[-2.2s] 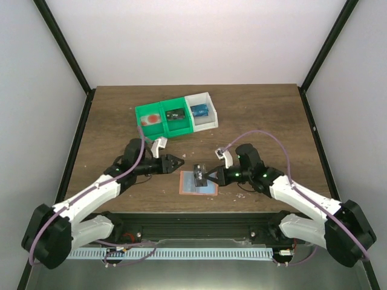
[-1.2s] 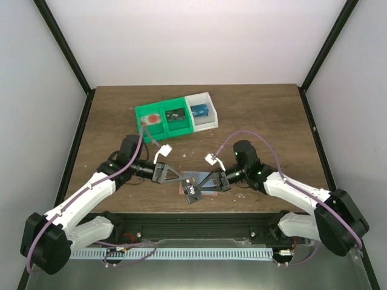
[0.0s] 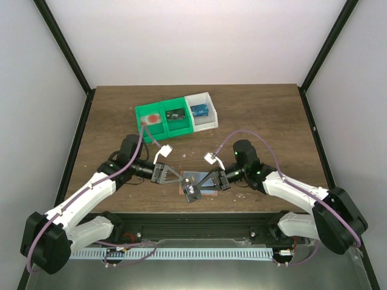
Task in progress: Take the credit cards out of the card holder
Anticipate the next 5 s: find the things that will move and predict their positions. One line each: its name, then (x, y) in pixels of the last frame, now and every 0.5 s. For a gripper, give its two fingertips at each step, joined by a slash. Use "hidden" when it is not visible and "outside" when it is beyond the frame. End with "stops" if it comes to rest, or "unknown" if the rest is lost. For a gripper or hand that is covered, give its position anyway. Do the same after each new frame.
black VIP card: (191, 189) (190, 187) (182, 156) (173, 125) (171, 110) (174, 112) stops
robot's left gripper: (183, 179)/(183, 179) (182, 177)/(182, 177) (170, 144)/(170, 144) (160, 115)/(160, 115) (165, 110)/(165, 110) (167, 111)/(167, 111) (167, 107)/(167, 107) (167, 105)/(167, 105) (168, 106)/(168, 106) (168, 105)/(169, 104) (166, 106)/(173, 103)
robot's right gripper: (197, 187)/(197, 187) (197, 185)/(197, 182) (202, 166)/(215, 162) (205, 160)/(219, 157) stops

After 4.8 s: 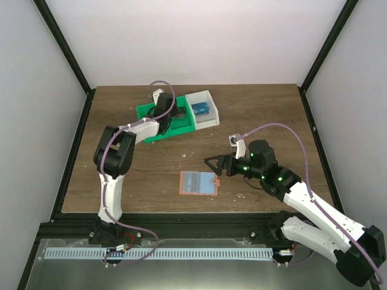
pink card holder with blue sleeves: (199, 183) (199, 183) (199, 183) (199, 183) (199, 183) (199, 183) (199, 183) (197, 183) (193, 185) stops
robot's left gripper: (167, 106)/(171, 103) (160, 111)/(177, 104) (160, 132)/(175, 128) (167, 165)/(177, 164) (175, 177)/(182, 177) (175, 179)/(182, 178) (175, 180)/(182, 180) (174, 182)/(179, 181) stops
robot's right gripper: (205, 160)/(220, 157) (208, 159)/(223, 157) (213, 157)/(229, 158) (207, 173)/(214, 175) (194, 179)/(198, 180) (192, 182)/(196, 183) (194, 183)/(197, 183) (194, 184)/(196, 184) (187, 187)/(188, 187) stops

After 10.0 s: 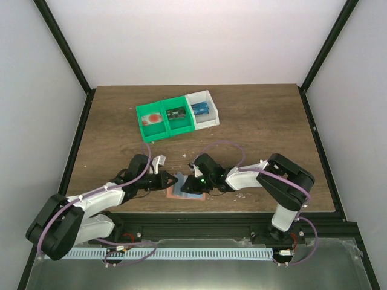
black VIP card: hidden hidden hidden (187, 185) (190, 186) (190, 187) (190, 187) (189, 186) (189, 186) (186, 186) (180, 180)
robot's left gripper: (177, 180)/(177, 180) (179, 181)/(181, 180) (183, 183)/(184, 182) (186, 186)/(188, 185) (181, 181)/(185, 180) (177, 185)/(181, 184) (180, 185)/(183, 184) (184, 188)/(185, 188) (185, 188)/(185, 188) (183, 187)/(183, 187) (177, 182)/(177, 182)
robot's right gripper: (181, 190)/(183, 191) (182, 191)/(185, 191) (187, 186)/(190, 187) (191, 187)/(193, 187) (194, 181)/(197, 182) (194, 186)/(197, 186) stops

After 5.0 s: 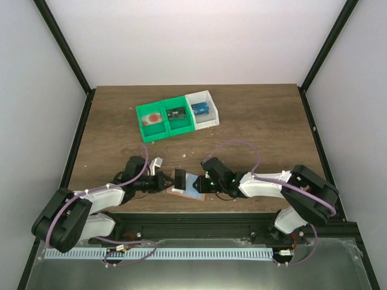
black VIP card: (180, 179) (178, 166) (180, 157) (187, 164) (190, 171) stops
robot's left gripper: (176, 182)/(176, 182) (174, 171)/(174, 171) (175, 163)/(175, 163) (182, 171)/(182, 171) (185, 174)/(185, 174) (187, 175)/(187, 175) (188, 176)/(188, 176) (186, 166)/(192, 172) (182, 164)/(188, 167) (189, 170)/(189, 171) (187, 169)/(187, 169)
robot's right gripper: (193, 186)/(197, 186) (189, 168)/(195, 166) (191, 151)/(197, 153) (193, 148)/(198, 154) (190, 154)/(196, 162) (197, 159)/(203, 168) (195, 166)/(195, 166) (201, 172)/(201, 172) (202, 170)/(202, 170) (204, 172)/(204, 172) (205, 174)/(207, 172)

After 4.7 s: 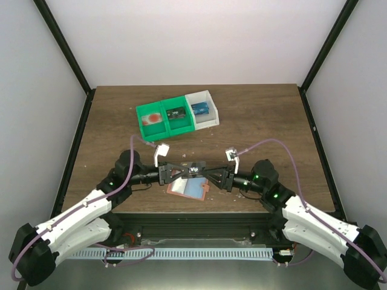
black VIP card: (176, 112) (176, 112) (176, 112) (176, 112) (176, 112) (176, 112) (176, 112) (176, 112) (176, 115) (175, 121) (177, 126)
black VIP card: (193, 170) (192, 169) (192, 169) (197, 165) (202, 161) (206, 159) (210, 159) (214, 159) (213, 160) (210, 161) (204, 152)
green and white three-bin tray: (178, 116) (178, 116) (178, 116) (178, 116) (178, 116) (178, 116) (178, 116) (178, 116) (177, 119) (177, 124) (178, 130)
red and white card: (152, 118) (152, 118) (152, 118) (152, 118) (152, 118) (152, 118) (152, 118) (152, 118) (151, 121) (150, 126) (152, 132)
black card: (177, 114) (177, 114) (177, 114) (177, 114) (177, 114) (177, 114) (177, 114) (177, 114) (176, 117) (176, 122) (178, 127)
blue card: (200, 108) (200, 108) (200, 108) (200, 108) (200, 108) (200, 108) (200, 108) (200, 108) (200, 111) (200, 117) (202, 122)
robot's left gripper: (188, 170)/(188, 170) (186, 170)/(186, 170) (186, 170)/(186, 170) (185, 169)/(185, 169) (177, 159)/(183, 159) (156, 142)/(166, 139) (165, 128)/(174, 125) (162, 125)/(170, 123) (164, 128)/(169, 127) (164, 135)/(168, 135) (165, 144)/(173, 142)
robot's right gripper: (204, 173)/(206, 171) (204, 173)/(205, 171) (203, 171)/(204, 171) (202, 171)/(202, 171) (207, 168)/(207, 168) (218, 167)/(218, 167) (224, 162)/(224, 162) (224, 164)/(224, 164) (223, 164)/(223, 164) (219, 165)/(219, 165) (213, 157)/(213, 157)

